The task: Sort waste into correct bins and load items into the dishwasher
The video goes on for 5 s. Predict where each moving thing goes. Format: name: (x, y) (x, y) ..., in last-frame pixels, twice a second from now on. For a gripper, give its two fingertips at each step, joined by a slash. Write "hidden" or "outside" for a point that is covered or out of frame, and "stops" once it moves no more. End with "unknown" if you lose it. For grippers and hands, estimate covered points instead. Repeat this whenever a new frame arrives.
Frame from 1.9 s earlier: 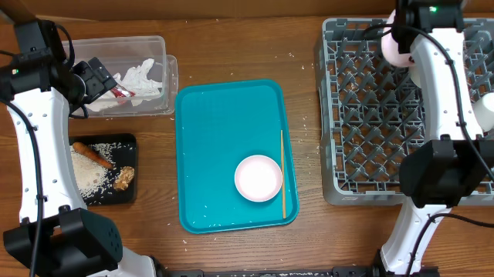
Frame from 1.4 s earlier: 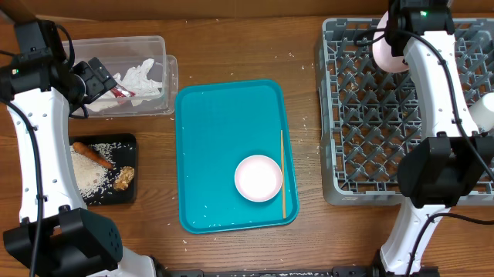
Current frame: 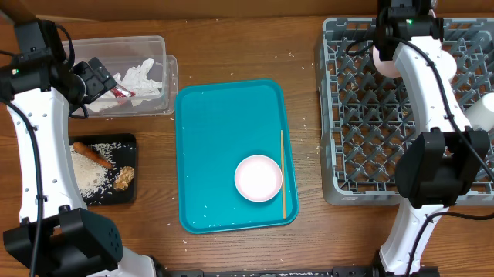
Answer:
small pink bowl: (258, 178) (258, 178) (258, 178) (258, 178) (258, 178) (258, 178) (261, 178) (259, 174) (291, 137) (377, 92) (394, 91)
wooden chopstick: (283, 174) (283, 174) (283, 174) (283, 174) (283, 174) (283, 174) (283, 174) (285, 166) stops
robot's right gripper: (437, 39)/(437, 39) (385, 47)/(424, 41) (336, 54)/(377, 58) (262, 117)/(297, 116) (222, 190)/(252, 175) (236, 199)/(256, 187) (243, 196)/(253, 191) (246, 191)/(246, 191) (242, 152)/(242, 152) (362, 84)/(362, 84) (421, 60)/(421, 60)

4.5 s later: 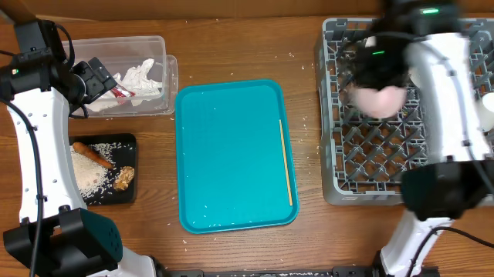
small pink bowl: (377, 92) (394, 91) (410, 90) (420, 90) (416, 91) (416, 101) (421, 116) (424, 122) stops
robot's right gripper: (362, 84)/(362, 84) (421, 60)/(421, 60) (409, 80)/(409, 80) (421, 83)/(421, 83) (414, 88)/(414, 88) (431, 90)/(431, 93) (454, 107)/(463, 121) (443, 102)/(448, 108) (426, 113)/(426, 113) (431, 113)/(431, 113) (427, 119)/(427, 119)

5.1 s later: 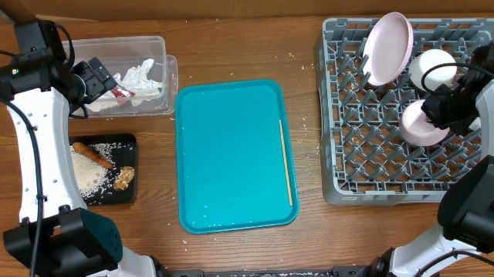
wooden chopstick: (286, 162) (286, 162) (286, 162) (286, 162) (286, 162) (286, 162) (286, 162) (280, 163) (279, 163) (277, 163) (289, 138)
robot's right gripper: (429, 120)/(429, 120) (446, 109)/(446, 109) (312, 101)/(342, 105) (258, 147)/(288, 141) (267, 167)/(293, 163) (274, 164)/(301, 159) (263, 159)/(289, 155) (263, 166)/(288, 162) (271, 167)/(284, 163) (277, 163)/(278, 163) (275, 155)/(276, 155)

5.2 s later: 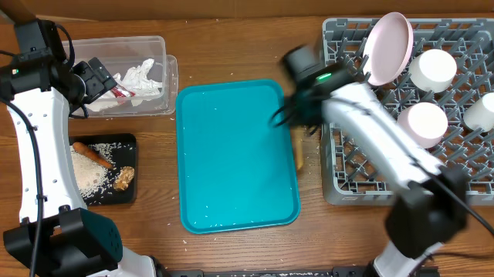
wooden chopstick: (297, 122) (351, 77) (346, 95) hidden hidden hidden hidden hidden hidden hidden hidden
robot's right gripper: (297, 120)/(297, 120) (350, 80)/(350, 80) (344, 94)/(349, 94) (331, 105)/(369, 108) (360, 120)/(405, 134) (373, 155)/(417, 177) (368, 152)/(412, 175) (359, 132)/(401, 138) (364, 149)/(403, 150) (363, 154)/(402, 154) (368, 153)/(408, 155)

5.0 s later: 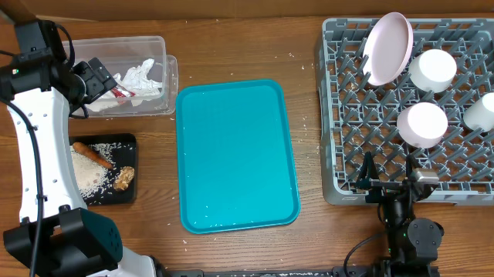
robot's left gripper: (72, 109)/(106, 83) (72, 109)/(106, 83) (72, 109)/(106, 83) (78, 129)/(113, 103) (97, 141)/(133, 120) (135, 140)/(172, 135) (137, 154)/(175, 151) (145, 166)/(183, 165) (137, 163)/(177, 162) stops

